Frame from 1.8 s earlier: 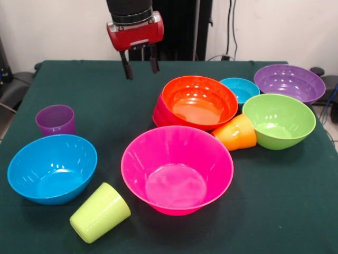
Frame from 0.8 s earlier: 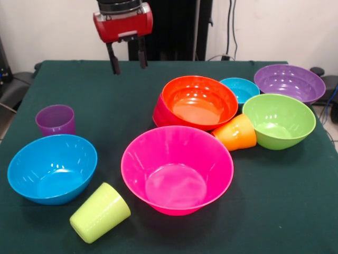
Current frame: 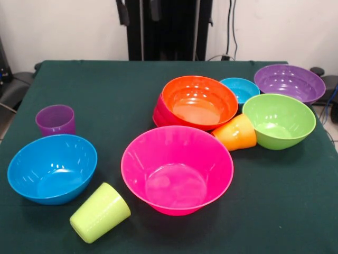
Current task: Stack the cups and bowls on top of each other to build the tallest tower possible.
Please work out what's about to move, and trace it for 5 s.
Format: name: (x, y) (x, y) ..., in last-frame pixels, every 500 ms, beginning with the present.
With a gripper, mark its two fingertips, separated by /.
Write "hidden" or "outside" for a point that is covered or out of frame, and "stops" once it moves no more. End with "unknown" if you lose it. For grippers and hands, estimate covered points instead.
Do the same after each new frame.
gripper: (153, 23)/(130, 27) outside outside outside outside outside (217, 8)/(186, 11) (210, 64)/(184, 69) (212, 90)/(189, 95) (223, 92)/(200, 97) (228, 89)/(204, 95)

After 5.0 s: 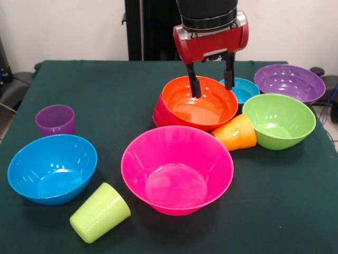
gripper: (228, 89)/(204, 95) (224, 85)/(199, 90) (234, 72)/(208, 75) (235, 70)/(209, 72) (223, 72)/(196, 74) (215, 78)/(188, 79) (223, 97)/(197, 98) (229, 113)/(205, 115) (218, 125)/(196, 126) (211, 135)/(189, 137) (205, 141)/(184, 142)

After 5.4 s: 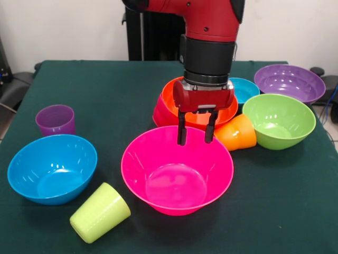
small pink-red bowl: (168, 114) (168, 114) (168, 114) (168, 114) (168, 114) (168, 114) (168, 114) (168, 114) (167, 113) (163, 110) (159, 107)
gripper: (207, 142)/(187, 143) (210, 144)/(191, 146) (217, 139)/(196, 141) (227, 127)/(206, 127) (242, 109)/(220, 110) (239, 92)/(216, 92) (223, 95)/(201, 94) (214, 107)/(193, 106) (208, 120)/(189, 119) (208, 123)/(190, 122) (206, 124)/(189, 123)

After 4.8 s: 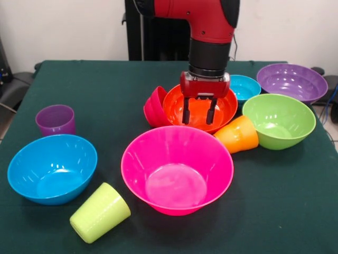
gripper: (208, 123)/(191, 123) (205, 123)/(188, 122) (204, 124)/(187, 123) (204, 125)/(187, 124) (204, 124)/(187, 123) (205, 122)/(187, 121) (202, 111)/(182, 109) (200, 91)/(179, 89) (213, 85)/(191, 86) (234, 81)/(210, 82) (239, 68)/(211, 68)

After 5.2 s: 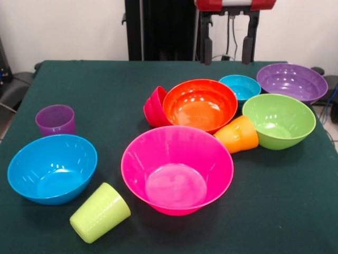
gripper: (244, 63)/(214, 63) (252, 50)/(218, 51) (258, 30)/(219, 31) (257, 29)/(217, 30) (254, 54)/(216, 55) (250, 87)/(214, 88) (238, 137)/(207, 138) (228, 168)/(201, 170) (235, 169)/(208, 172) (251, 154)/(224, 157) (258, 160)/(230, 164)

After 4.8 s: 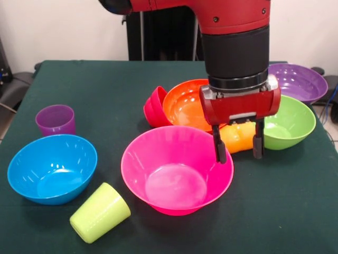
gripper: (256, 154)/(228, 158) (255, 171)/(228, 174) (247, 185)/(221, 189) (242, 185)/(217, 189) (232, 176)/(225, 177) (228, 170)/(228, 170) (227, 168)/(227, 168) (237, 166)/(212, 170) (236, 165)/(211, 169) (229, 163)/(206, 165) (225, 157)/(203, 159)

